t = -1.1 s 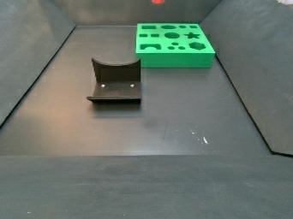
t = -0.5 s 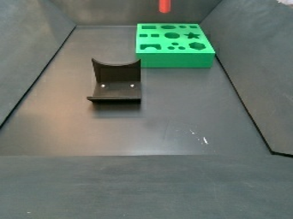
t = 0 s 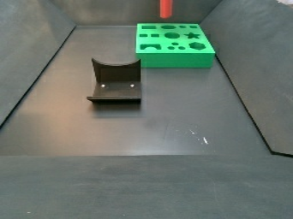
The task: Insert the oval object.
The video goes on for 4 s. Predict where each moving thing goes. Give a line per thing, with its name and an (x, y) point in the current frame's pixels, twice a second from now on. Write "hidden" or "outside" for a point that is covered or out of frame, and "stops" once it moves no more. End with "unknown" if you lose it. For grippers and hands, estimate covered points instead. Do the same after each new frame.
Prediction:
red oval peg: (166, 9) (166, 11) (167, 11) (170, 12) (172, 13) (172, 14) (170, 15) (170, 16) (171, 17)

